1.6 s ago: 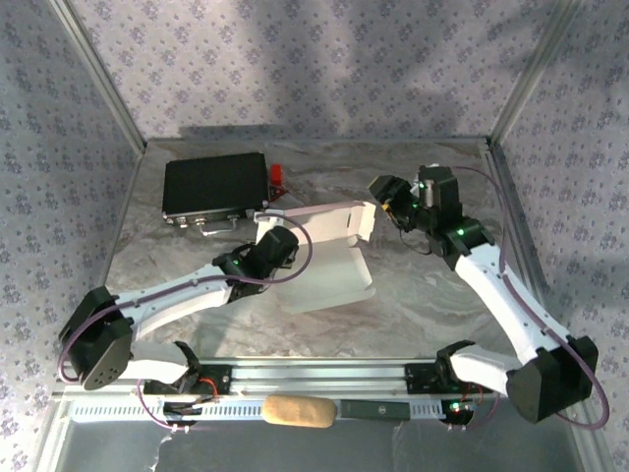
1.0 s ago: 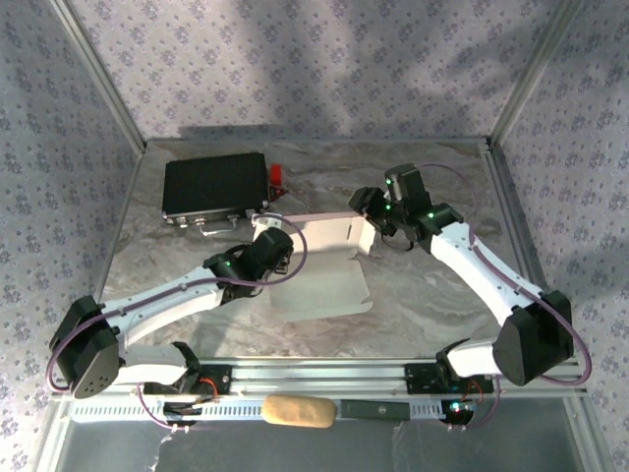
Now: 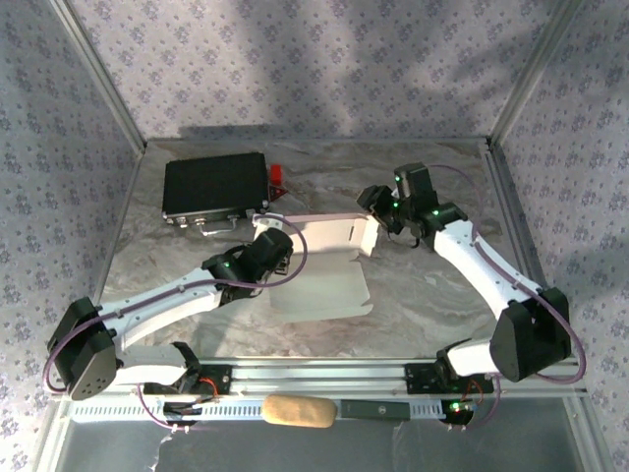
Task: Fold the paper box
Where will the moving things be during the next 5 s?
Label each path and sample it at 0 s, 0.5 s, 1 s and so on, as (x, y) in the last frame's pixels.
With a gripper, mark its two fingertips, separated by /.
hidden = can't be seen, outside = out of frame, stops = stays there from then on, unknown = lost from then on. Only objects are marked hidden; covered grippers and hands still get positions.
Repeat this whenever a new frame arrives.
robot's right gripper: (360, 202)/(372, 213) (353, 201)/(364, 211) (344, 210)/(355, 219) (345, 209)/(349, 212) (366, 236)/(378, 243) (358, 259)/(370, 264) (355, 245)/(366, 249) (355, 245)/(366, 248) (351, 239)/(360, 242) (343, 239)/(352, 240) (343, 243)/(353, 243)

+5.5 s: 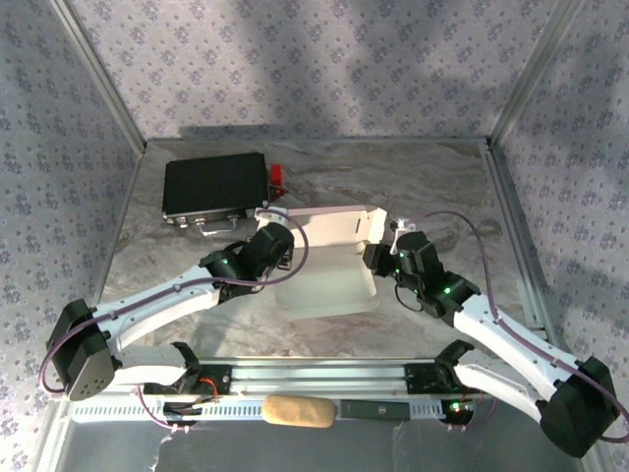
pink and white paper box: (323, 260) (322, 262) (317, 252) (314, 254) (306, 257) (301, 258) (298, 258) (301, 257) (305, 258) (313, 263) (321, 267)
robot's left gripper: (280, 238)/(280, 238) (280, 237)/(280, 237) (266, 226)/(266, 226) (276, 222)/(276, 222) (273, 223)/(273, 223) (273, 223)/(273, 223) (271, 221)/(271, 221) (270, 221)/(270, 221) (273, 223)/(273, 223) (277, 227)/(277, 227) (282, 245)/(282, 246)
robot's right gripper: (365, 248)/(373, 249) (368, 271)/(371, 272) (391, 220)/(399, 223) (377, 215)/(381, 214) (368, 226)/(371, 223) (355, 236)/(359, 232) (349, 237)/(356, 232) (347, 234)/(356, 229) (351, 232)/(357, 230) (356, 230)/(357, 230) (358, 234)/(359, 234)

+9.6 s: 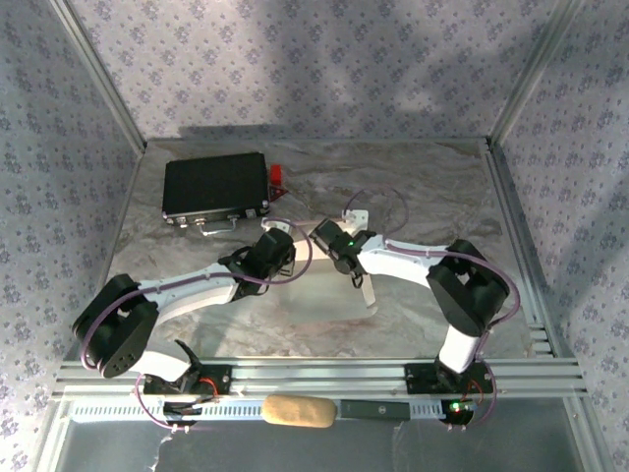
pink and white paper box: (324, 271) (324, 271) (324, 270) (322, 266) (320, 263) (319, 261) (318, 260) (317, 260) (318, 259) stops
robot's left gripper: (284, 249)/(284, 249) (284, 248)/(285, 248) (285, 248)/(285, 248) (284, 245)/(285, 245) (282, 240)/(285, 240) (283, 245)/(286, 245) (287, 238)/(287, 238) (280, 242)/(292, 243) (276, 232)/(290, 234) (287, 228)/(292, 229) (290, 226)/(290, 226)

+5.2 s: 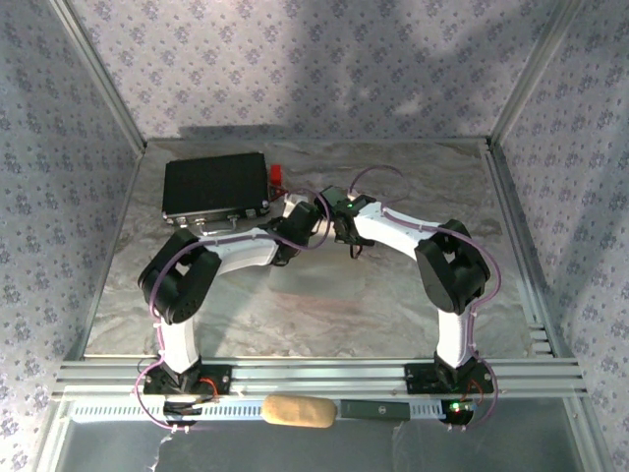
robot's left gripper: (290, 226)/(290, 226) (287, 235)/(296, 237) (289, 231)/(290, 231) (281, 231)/(296, 233) (280, 215)/(297, 217) (284, 227)/(294, 229) (286, 223)/(289, 223) (287, 222)/(287, 222) (282, 227)/(292, 229) stops

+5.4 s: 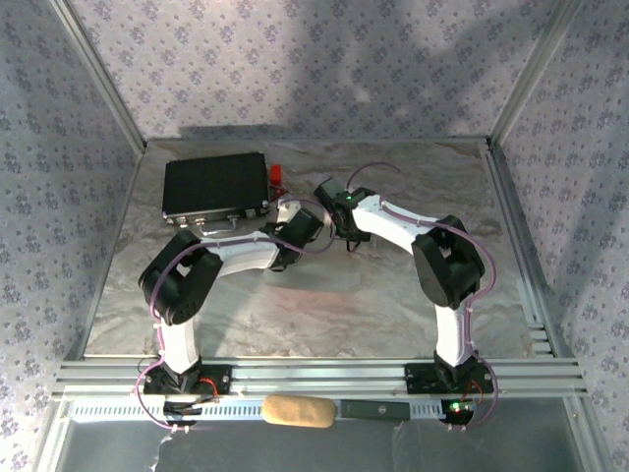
pink and white paper box: (313, 247) (317, 242) (320, 239) (321, 238) (322, 237) (323, 238) (319, 248) (309, 268) (305, 278) stops
robot's left gripper: (274, 229)/(288, 231) (274, 205)/(292, 203) (261, 263)/(281, 256) (280, 273)/(299, 261) (289, 274)/(294, 270) (290, 260)/(290, 260) (292, 249)/(292, 249) (291, 244)/(291, 244) (293, 228)/(296, 242) (244, 231)/(263, 248) (247, 257)/(265, 268)
robot's right gripper: (353, 234)/(354, 234) (355, 236)/(355, 237) (359, 244)/(360, 244) (362, 248)/(362, 249) (363, 249)/(363, 250) (358, 236)/(378, 253) (365, 216)/(383, 225) (359, 224)/(378, 223) (347, 242)/(363, 238) (342, 247)/(356, 241) (341, 246)/(353, 241)

